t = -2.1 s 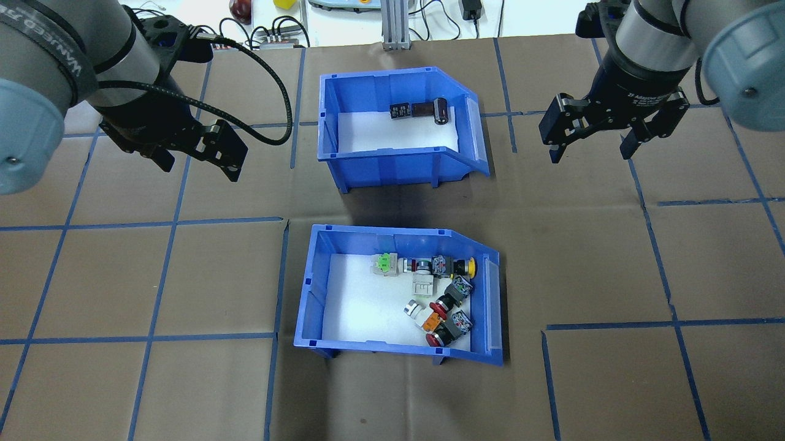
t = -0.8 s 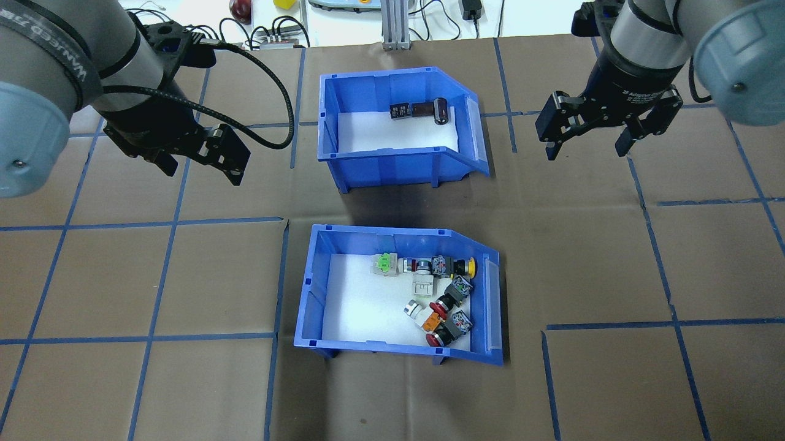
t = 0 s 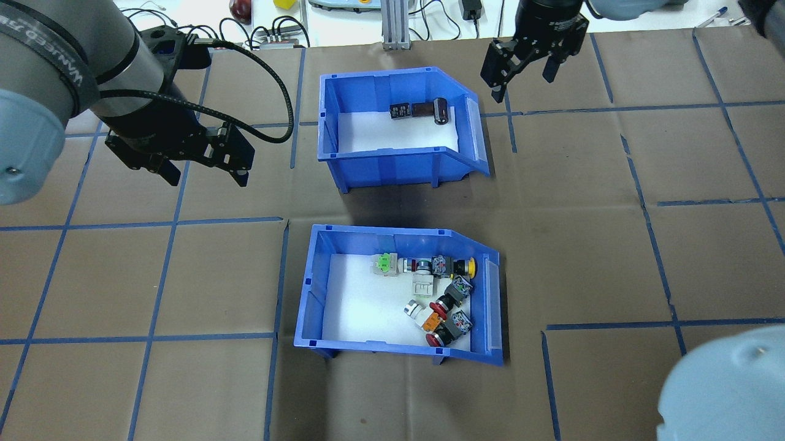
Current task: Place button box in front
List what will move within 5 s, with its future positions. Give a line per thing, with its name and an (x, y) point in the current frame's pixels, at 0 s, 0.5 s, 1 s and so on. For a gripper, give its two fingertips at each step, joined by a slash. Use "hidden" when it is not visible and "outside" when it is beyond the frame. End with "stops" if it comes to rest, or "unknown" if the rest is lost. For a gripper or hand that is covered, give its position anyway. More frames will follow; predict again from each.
blue bin with push buttons: (400, 293) (400, 293) (400, 293) (400, 293) (400, 293) (400, 293) (401, 289) (402, 266) (391, 189) (395, 137) (404, 124)
blue bin with black capacitors: (401, 129) (401, 129) (401, 129) (401, 129) (401, 129) (402, 127) (430, 99) (502, 72) (582, 80) (623, 113) (628, 141)
robot's left gripper: (180, 180)/(242, 181) (217, 250)/(277, 222) (287, 342)/(322, 287) (345, 388)/(359, 327) (356, 400)/(366, 340) (369, 371)/(375, 334) (376, 353)/(376, 353) (378, 327)/(378, 327) (366, 240)/(366, 240) (381, 178)/(381, 178) (395, 164)/(395, 164)
robot's right gripper: (499, 99)/(547, 81) (433, 96)/(469, 68) (383, 137)/(403, 101) (377, 173)/(386, 137) (384, 177)/(387, 163) (384, 161)/(384, 158) (403, 123)/(403, 122) (484, 96)/(484, 95) (578, 107)/(578, 105) (620, 142)/(620, 141) (629, 181)/(629, 180)

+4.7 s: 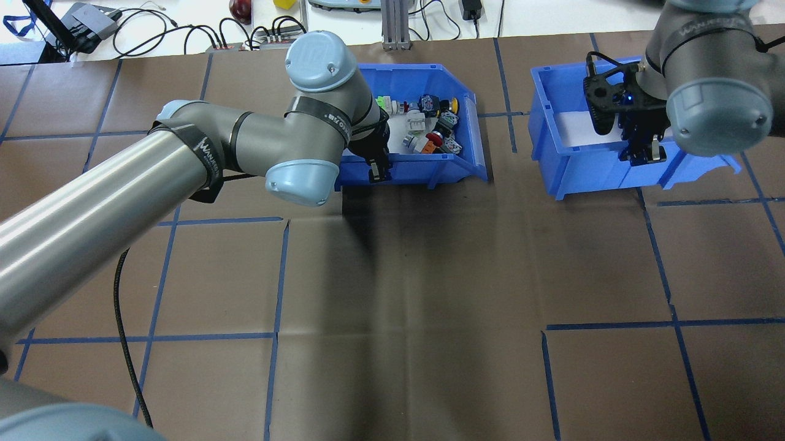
blue bin with push buttons: (400, 125) (406, 124) (415, 128) (422, 132) stops
blue bin with black capacitors: (629, 127) (627, 149) (624, 166) (623, 179) (623, 198) (616, 224) (578, 246) (518, 269) (471, 285) (459, 291) (455, 294)
robot's left gripper: (388, 168)/(388, 168) (397, 163)/(397, 163) (405, 177)/(403, 152) (406, 188)/(404, 148) (354, 173)/(362, 128) (220, 178)/(274, 145) (180, 184)/(246, 181) (200, 202)/(260, 209) (191, 213)/(251, 221) (174, 211)/(235, 214) (154, 207)/(219, 208)
robot's right gripper: (625, 158)/(625, 156) (629, 189)/(628, 188) (626, 207)/(625, 205) (625, 220)/(624, 218) (625, 241)/(625, 238) (618, 273)/(618, 270) (570, 292)/(570, 289) (500, 324)/(500, 320) (451, 347)/(451, 343) (437, 352)/(437, 348) (438, 357)/(437, 347)

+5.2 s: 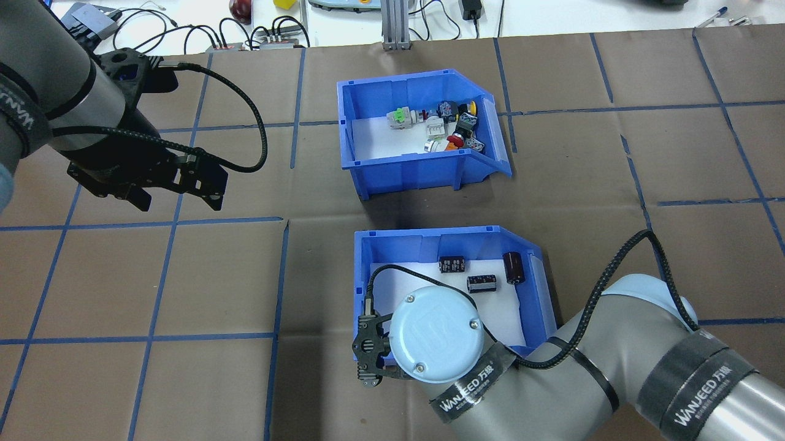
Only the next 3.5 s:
robot's right gripper: (437, 371)/(435, 338) (434, 385)/(432, 323) (429, 353)/(430, 287) (485, 279)/(504, 221) (546, 198)/(593, 158) (570, 155)/(636, 141) (567, 143)/(637, 143) (565, 139)/(635, 140)

